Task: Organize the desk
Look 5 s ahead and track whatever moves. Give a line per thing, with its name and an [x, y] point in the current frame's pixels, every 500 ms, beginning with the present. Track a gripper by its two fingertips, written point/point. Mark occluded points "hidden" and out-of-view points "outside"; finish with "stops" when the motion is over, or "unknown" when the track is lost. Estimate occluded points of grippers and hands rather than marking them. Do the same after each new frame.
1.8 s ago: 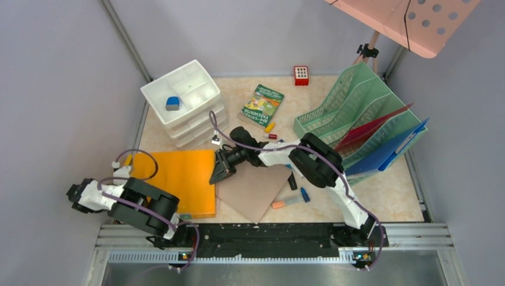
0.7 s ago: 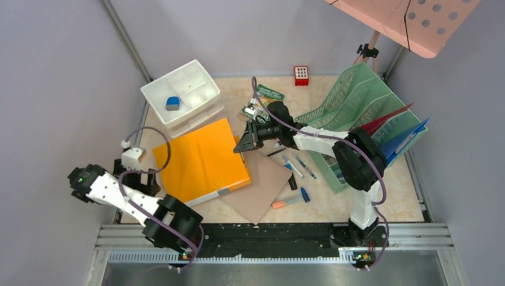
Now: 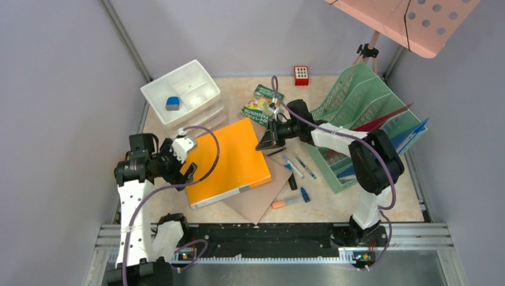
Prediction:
orange folder: [223, 163] [233, 166] [238, 167] [238, 167] [238, 167] [238, 167] [238, 165] [238, 156] [237, 138] [235, 127] [234, 133]
robot's left gripper: [176, 163]/[192, 179] [181, 160]/[198, 171] [200, 160]/[215, 169] [206, 165]/[220, 170] [209, 166]/[222, 171] [209, 165]/[222, 171] [210, 165]/[222, 171] [205, 149]/[219, 159] [192, 110]/[209, 130] [198, 108]/[209, 134] [207, 111]/[213, 136]
robot's right gripper: [257, 148]/[257, 148] [265, 142]/[275, 139] [267, 152]/[276, 137] [265, 181]/[265, 160] [267, 189]/[264, 169] [264, 183]/[262, 166] [261, 178]/[261, 175] [263, 168]/[263, 167] [258, 135]/[258, 134] [261, 125]/[261, 124] [261, 132]/[261, 131]

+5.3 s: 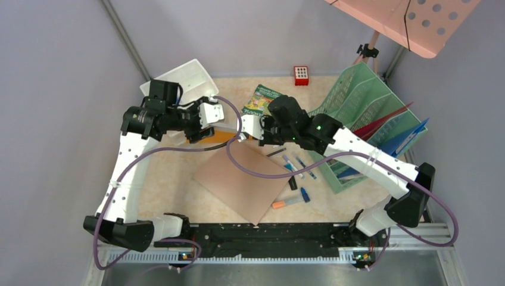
orange folder: [234, 135] [234, 137] [238, 133] [246, 120] [250, 124] [256, 130] [260, 130] [261, 131] [260, 132] [261, 116] [292, 79]
robot's left gripper: [211, 118]/[214, 135] [214, 135]/[214, 135] [209, 132]/[209, 132] [209, 125]/[209, 125] [212, 129]/[212, 129] [214, 129]/[215, 132] [223, 112]/[229, 138] [255, 106]/[257, 129] [257, 124]/[257, 127] [248, 108]/[249, 110] [277, 71]/[278, 73]
robot's right gripper: [262, 133]/[262, 133] [265, 134]/[265, 129] [281, 122]/[292, 99] [283, 120]/[293, 98] [279, 128]/[284, 110] [285, 130]/[285, 128] [286, 132]/[286, 130] [284, 133]/[285, 131] [285, 133]/[286, 131] [293, 117]/[308, 93] [347, 84]/[373, 73]

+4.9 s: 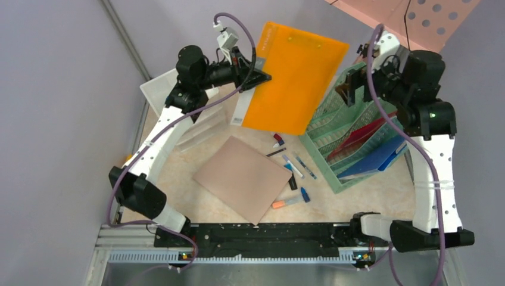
orange folder: [287, 79] [310, 77] [334, 75] [343, 79] [350, 85] [355, 90] [358, 96] stops
robot's left gripper: [270, 74]/[271, 76] [299, 70]/[300, 72] [314, 70]/[314, 72] [323, 74]/[324, 76] [332, 81]/[333, 83] [336, 88]/[338, 90] [343, 94]/[344, 96] [339, 101]/[341, 103] stops
robot's right gripper: [337, 87]/[362, 73] [365, 83]/[390, 75] [391, 77]/[418, 77] [396, 79]/[422, 80] [393, 83]/[418, 85] [392, 87]/[416, 89] [390, 90]/[414, 92] [387, 93]/[411, 95] [386, 95]/[409, 98] stops

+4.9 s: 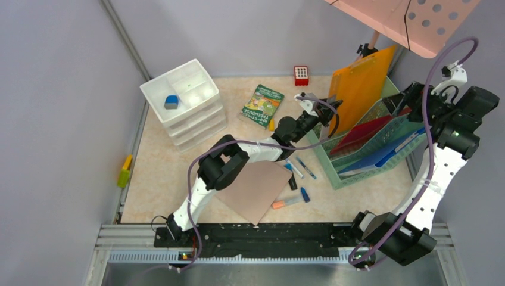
orange folder: [358, 96] [361, 97] [362, 101] [359, 109] [357, 115] stops
robot's left gripper: [339, 97]/[341, 99] [342, 99]/[345, 101] [343, 103]/[345, 105] [338, 119]/[340, 121] [339, 123]/[340, 126] [335, 125]/[338, 133] [330, 118]/[337, 141] [285, 122]/[294, 143] [224, 144]/[236, 163] [191, 150]/[209, 164] [191, 157]/[210, 165]
robot's right gripper: [384, 99]/[407, 101] [385, 99]/[408, 101] [385, 100]/[408, 102] [384, 101]/[407, 103] [393, 94]/[418, 97] [401, 88]/[426, 91] [399, 89]/[424, 91] [369, 83]/[393, 76] [298, 97]/[313, 77] [262, 148]/[271, 129] [261, 167]/[270, 152]

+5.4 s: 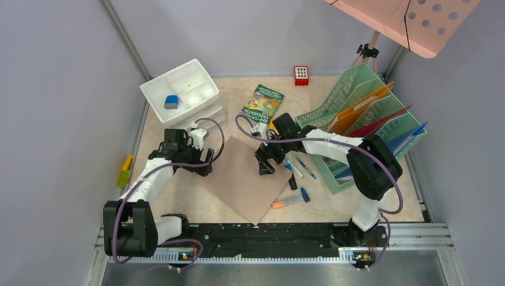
pinkish beige folder: [243, 179] [243, 179] [243, 179] [245, 178] [248, 177] [246, 176] [244, 175] [248, 163] [252, 150] [258, 128] [267, 84]
robot's left gripper: [194, 162]/[212, 170] [193, 158]/[209, 171] [197, 171]/[206, 192] [204, 174]/[210, 195] [208, 169]/[215, 190] [204, 169]/[213, 189] [203, 169]/[213, 188] [204, 170]/[215, 189] [210, 133]/[222, 157] [193, 97]/[212, 113] [202, 90]/[216, 98]
robot's right gripper: [260, 173]/[268, 158] [265, 175]/[273, 160] [265, 170]/[273, 157] [264, 173]/[272, 161] [263, 170]/[269, 163] [265, 170]/[268, 167] [262, 169]/[263, 167] [263, 167]/[263, 167] [268, 156]/[268, 156] [281, 123]/[281, 123] [291, 86]/[291, 86]

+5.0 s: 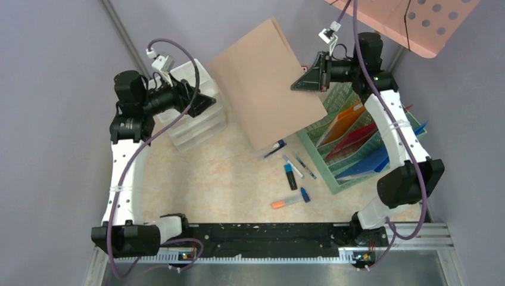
pinkish beige folder: [267, 85] [268, 85] [271, 89] [272, 88] [272, 90] [271, 88] [269, 79] [286, 77] [303, 76] [306, 79] [304, 85]
robot's left gripper: [200, 90]/[215, 98] [208, 91]/[219, 98] [223, 105]/[231, 110] [240, 102]/[244, 105] [250, 97]/[250, 99] [251, 97]/[250, 98] [247, 82]/[249, 84] [274, 74]/[277, 78] [288, 72]/[291, 76] [288, 76]/[290, 80] [284, 83]/[285, 87]
robot's right gripper: [291, 87]/[291, 87] [292, 81]/[292, 81] [292, 84]/[292, 84] [294, 83]/[294, 83] [296, 86]/[296, 86] [296, 87]/[296, 87] [312, 76]/[316, 76] [354, 62]/[367, 59] [366, 69]/[377, 68] [355, 75]/[366, 70] [322, 91]/[325, 82]

